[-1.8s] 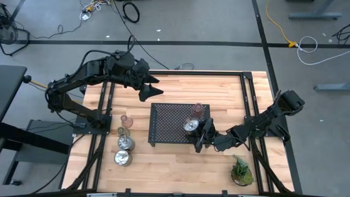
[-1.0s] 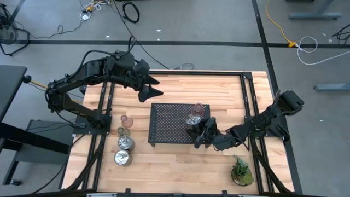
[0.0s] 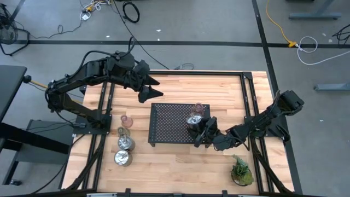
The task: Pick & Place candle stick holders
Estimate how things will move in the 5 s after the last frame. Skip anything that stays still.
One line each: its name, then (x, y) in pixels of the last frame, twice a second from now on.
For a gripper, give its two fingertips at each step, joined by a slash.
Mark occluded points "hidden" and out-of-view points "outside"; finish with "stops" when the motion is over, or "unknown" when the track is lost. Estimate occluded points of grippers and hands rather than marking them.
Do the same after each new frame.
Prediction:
silver glass candle holder: (195, 123) (193, 126) (192, 129) stops
robot's left gripper: (160, 84)/(163, 94) (160, 84)/(163, 94) (160, 85)/(163, 95) (160, 85)/(163, 94) (160, 89)/(163, 99) (174, 111)/(177, 123) (177, 119)/(181, 131) (177, 118)/(182, 130) (177, 118)/(182, 130) (177, 115)/(183, 126) (180, 119)/(187, 129)
robot's right gripper: (187, 128)/(195, 119) (185, 137)/(192, 124) (184, 136)/(191, 124) (184, 136)/(191, 123) (186, 133)/(193, 120) (193, 129)/(199, 115) (204, 128)/(211, 113) (207, 151)/(204, 134) (219, 164)/(206, 148) (203, 153)/(201, 144) (201, 148)/(201, 142)

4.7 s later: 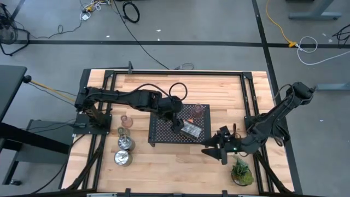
silver glass candle holder: (191, 130) (191, 130) (192, 130) (193, 129) (196, 127) (197, 125) (193, 121) (189, 119) stops
robot's left gripper: (176, 116)/(183, 126) (180, 123)/(187, 133) (181, 124)/(188, 133) (184, 125)/(191, 134) (187, 127)/(193, 136) (192, 127)/(198, 135) (196, 128)/(201, 135) (194, 124)/(199, 131) (172, 111)/(181, 118) (172, 106)/(181, 113) (174, 109)/(183, 116)
robot's right gripper: (202, 151)/(201, 144) (200, 146)/(201, 141) (199, 142)/(202, 138) (198, 136)/(201, 133) (198, 136)/(200, 135) (196, 137)/(198, 135) (195, 135)/(196, 134) (192, 140)/(194, 139) (194, 139)/(196, 138) (197, 129)/(198, 128) (195, 125)/(197, 124)

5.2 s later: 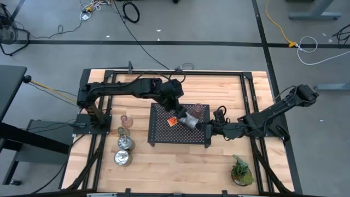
silver glass candle holder: (189, 120) (189, 120) (191, 120) (194, 119) (196, 117) (193, 114) (188, 112) (187, 112) (187, 112) (188, 113) (190, 115)
robot's left gripper: (178, 110)/(186, 117) (179, 114)/(187, 121) (184, 118)/(192, 124) (186, 118)/(193, 124) (192, 120)/(198, 124) (194, 125)/(198, 130) (189, 117)/(194, 122) (173, 98)/(180, 102) (178, 102)/(185, 107) (183, 106)/(189, 110) (186, 110)/(191, 114)

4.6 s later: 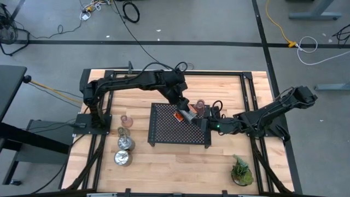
silver glass candle holder: (188, 114) (191, 116) (192, 117) (192, 118) (191, 120) stops
pink glass candlestick holder: (200, 107) (200, 107) (200, 107) (197, 108) (193, 109) stops
black perforated metal shelf: (180, 124) (180, 124) (179, 124) (176, 124) (172, 124) stops
robot's left gripper: (183, 107)/(189, 111) (189, 111)/(194, 115) (193, 120)/(197, 125) (197, 121)/(201, 126) (197, 124)/(201, 129) (196, 126)/(200, 131) (194, 127)/(198, 132) (193, 113)/(196, 119) (165, 86)/(169, 95) (140, 74)/(146, 82) (134, 96)/(140, 101)
robot's right gripper: (191, 120)/(193, 120) (192, 122)/(193, 122) (194, 124)/(196, 124) (185, 134)/(186, 134) (186, 140)/(187, 139) (195, 139)/(195, 138) (206, 120)/(206, 119) (206, 108)/(208, 108) (204, 99)/(206, 99) (198, 97)/(200, 97) (197, 91)/(199, 91)

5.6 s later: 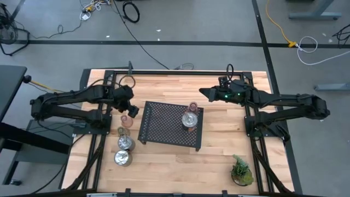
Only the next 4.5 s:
black perforated metal shelf: (172, 124) (173, 125) (177, 127) stops
robot's left gripper: (130, 110)/(138, 114) (134, 117)/(141, 122) (140, 124)/(147, 129) (133, 123)/(141, 128) (133, 123)/(141, 127) (117, 113)/(127, 116) (118, 112)/(128, 117) (119, 118)/(128, 122) (121, 117)/(130, 121) (124, 117)/(128, 120)
robot's right gripper: (199, 90)/(200, 90) (200, 90)/(201, 89) (200, 92)/(200, 91) (199, 93)/(200, 93) (199, 94)/(200, 93) (200, 94)/(200, 93) (199, 95)/(200, 95) stops

